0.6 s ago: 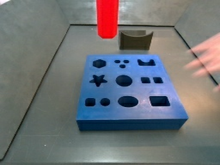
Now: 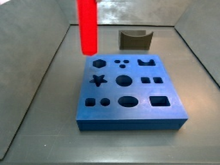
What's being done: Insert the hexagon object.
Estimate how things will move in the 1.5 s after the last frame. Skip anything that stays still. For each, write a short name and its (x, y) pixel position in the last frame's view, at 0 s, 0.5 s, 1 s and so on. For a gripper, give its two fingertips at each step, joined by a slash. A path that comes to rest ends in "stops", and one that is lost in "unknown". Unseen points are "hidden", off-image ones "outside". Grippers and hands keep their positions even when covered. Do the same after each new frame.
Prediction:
red hexagonal peg: (88, 22) (91, 27) (94, 34) (100, 45)
robot gripper: outside (79, 12)/(100, 14) (83, 20)/(102, 23) (90, 32)/(108, 35)

